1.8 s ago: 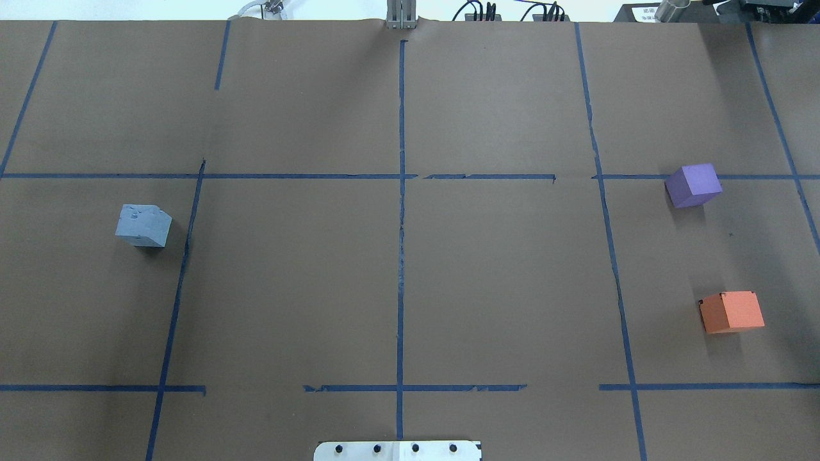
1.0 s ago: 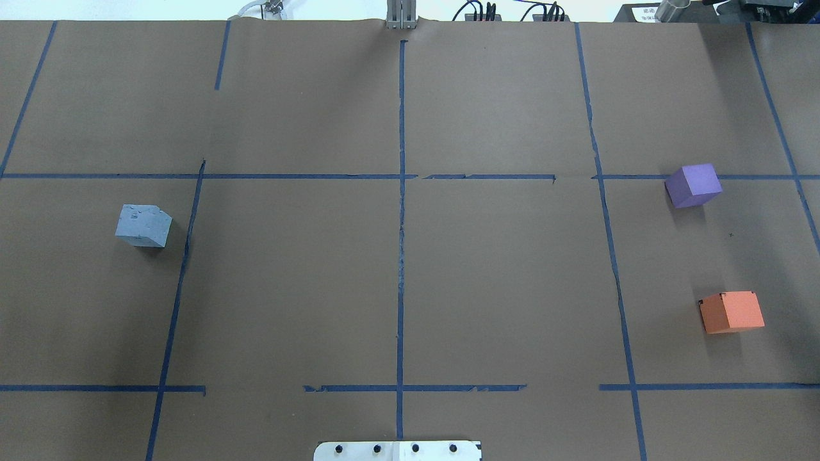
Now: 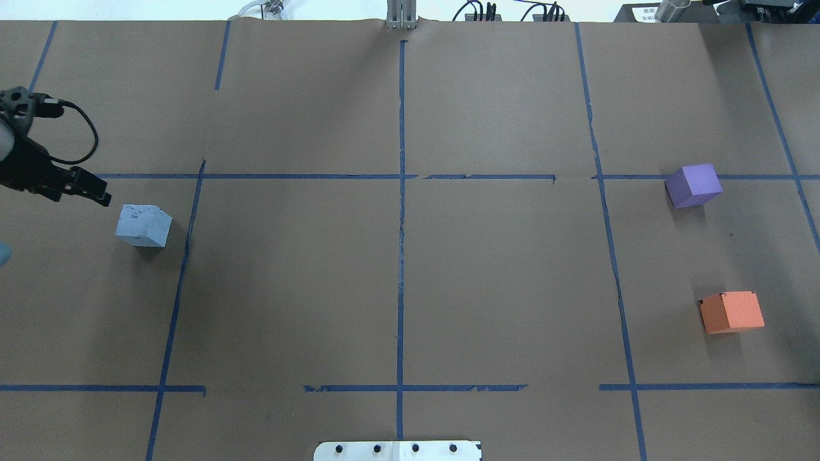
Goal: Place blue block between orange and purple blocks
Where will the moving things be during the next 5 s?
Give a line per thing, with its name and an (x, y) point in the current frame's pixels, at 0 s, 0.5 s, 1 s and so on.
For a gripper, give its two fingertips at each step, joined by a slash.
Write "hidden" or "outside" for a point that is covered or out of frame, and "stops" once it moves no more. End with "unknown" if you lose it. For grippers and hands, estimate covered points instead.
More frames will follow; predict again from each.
light blue block: (143, 225) (143, 225) (144, 225) (169, 213) (226, 190) (375, 233) (393, 242) stops
robot's left gripper: (60, 197)/(106, 202) (116, 220)/(162, 223) (126, 229)/(171, 234) (156, 218)/(186, 222) (258, 201)/(288, 201) (370, 238)/(400, 236) (377, 244)/(418, 241) (290, 184)/(340, 182) (112, 142)/(162, 151) outside outside
robot's right gripper: outside outside outside outside outside outside outside outside outside (676, 152)/(726, 145) (500, 196)/(553, 193)

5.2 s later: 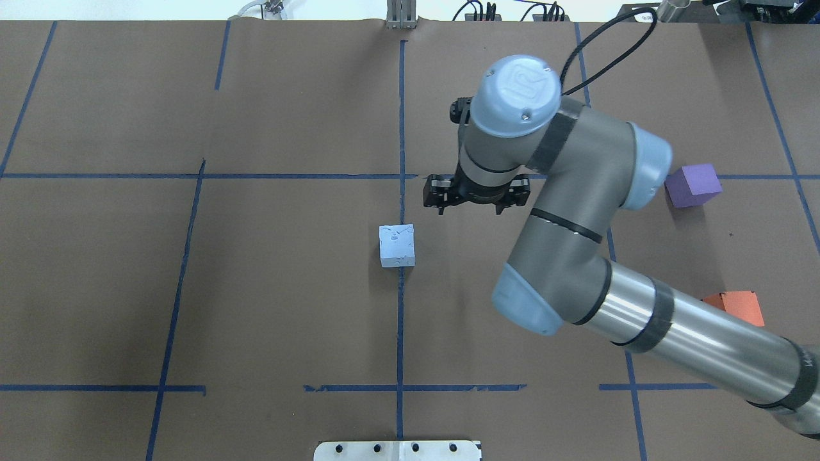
light blue block: (397, 246) (397, 246) (397, 246) (398, 246) (403, 244) (453, 221) (569, 213) (686, 232) (704, 250) (705, 257) (705, 257)
robot's right gripper: (441, 208)/(494, 207) (378, 219)/(428, 221) (374, 235)/(423, 236) (375, 243)/(422, 243) (384, 241)/(416, 239) (443, 213)/(472, 211) (580, 210)/(610, 204) (672, 233)/(702, 228) (694, 247)/(726, 243) (714, 224)/(763, 219) outside

